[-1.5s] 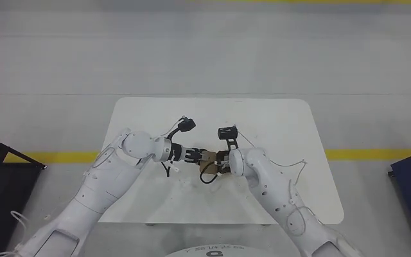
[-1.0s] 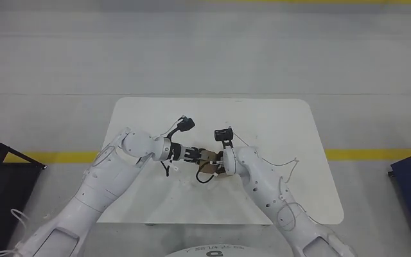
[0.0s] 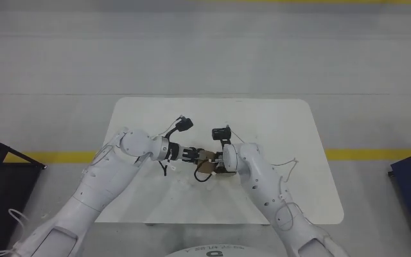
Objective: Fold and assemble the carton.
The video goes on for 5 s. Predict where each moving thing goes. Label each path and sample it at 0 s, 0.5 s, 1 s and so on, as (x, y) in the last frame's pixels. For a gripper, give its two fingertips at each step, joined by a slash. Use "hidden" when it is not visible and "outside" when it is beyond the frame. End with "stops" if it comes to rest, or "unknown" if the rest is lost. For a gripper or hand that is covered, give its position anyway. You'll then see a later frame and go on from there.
robot's right gripper: (221, 162)/(222, 162) (225, 166)/(225, 166) (214, 160)/(214, 160) (216, 168)/(216, 168) (219, 159)/(219, 159) (217, 166)/(218, 166) (218, 160)/(218, 160) (216, 147)/(216, 147) (218, 152)/(218, 152) (221, 139)/(221, 139) (215, 154)/(215, 154)

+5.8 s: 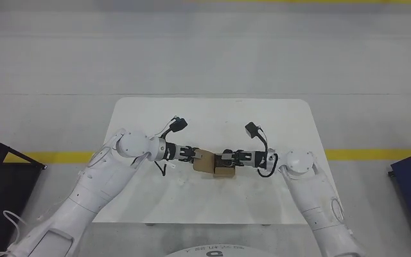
robot's left gripper: (202, 156)/(203, 156) (202, 156)/(203, 156) (203, 155)/(203, 155) (168, 134)/(172, 131) (176, 158)/(189, 157) (191, 152)/(205, 151) (200, 151)/(211, 150) (210, 152)/(210, 152) (195, 143)/(208, 143) (181, 153)/(197, 153) (200, 151)/(204, 151)

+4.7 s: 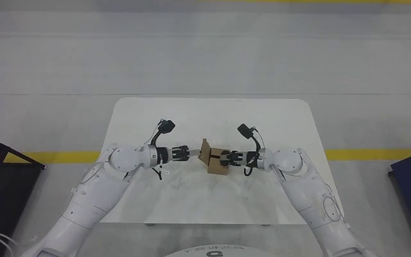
small brown cardboard carton: (215, 158) (220, 157) (223, 157) (223, 158) (223, 159) (223, 160) (225, 160) (227, 160) (226, 162) (224, 164) (223, 165)
robot's left gripper: (188, 152)/(202, 152) (200, 150)/(209, 151) (199, 147)/(207, 147) (203, 150)/(212, 150) (207, 152)/(217, 154) (210, 156)/(221, 158) stops
robot's right gripper: (219, 156)/(219, 157) (219, 157)/(219, 157) (244, 145)/(244, 145) (235, 146)/(235, 146) (229, 152)/(229, 152) (228, 153)/(228, 153) (238, 149)/(238, 149) (241, 148)/(242, 149) (230, 158)/(230, 158) (238, 151)/(238, 151) (240, 157)/(243, 161)

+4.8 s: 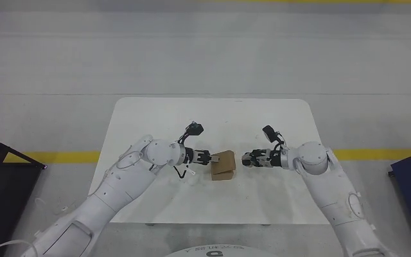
robot's right gripper: (241, 156)/(242, 158) (241, 159)/(244, 164) (236, 164)/(241, 168) (233, 165)/(240, 171) (231, 167)/(238, 172) (229, 168)/(237, 173) (230, 168)/(238, 173) (229, 163)/(243, 173) (236, 160)/(244, 168) (235, 157)/(243, 166) (237, 160)/(244, 168)

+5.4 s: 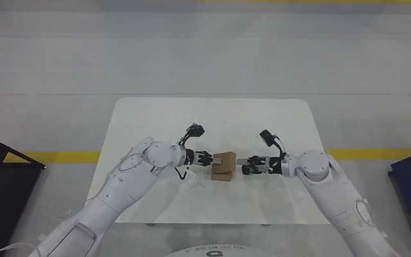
robot's right gripper: (236, 160)/(243, 167) (234, 165)/(241, 171) (234, 164)/(241, 170) (234, 163)/(240, 169) (235, 164)/(242, 170) (230, 164)/(238, 171) stops

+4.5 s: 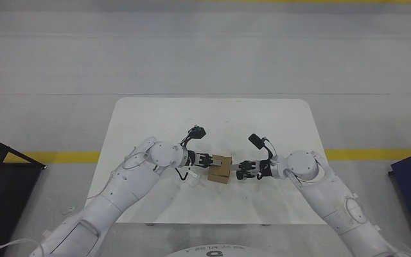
small brown cardboard carton: (220, 169) (219, 168) (219, 168) (219, 168) (219, 167) (218, 167) (215, 165) (215, 165) (215, 165) (213, 165) (210, 164)
robot's left gripper: (208, 160)/(222, 163) (208, 160)/(222, 163) (208, 160)/(222, 163) (208, 160)/(223, 163) (180, 138)/(199, 140) (156, 142)/(167, 138) (156, 142)/(167, 138) (156, 142)/(167, 138) (156, 142)/(167, 138) (156, 142)/(167, 138) (163, 150)/(180, 151)
robot's right gripper: (228, 167)/(237, 172) (227, 166)/(237, 172) (228, 163)/(237, 169) (227, 158)/(236, 165) (228, 152)/(234, 158) (214, 165)/(214, 165) (210, 161)/(210, 161) (207, 158)/(207, 159) (234, 164)/(234, 165) (224, 161)/(225, 161) (220, 165)/(221, 165)

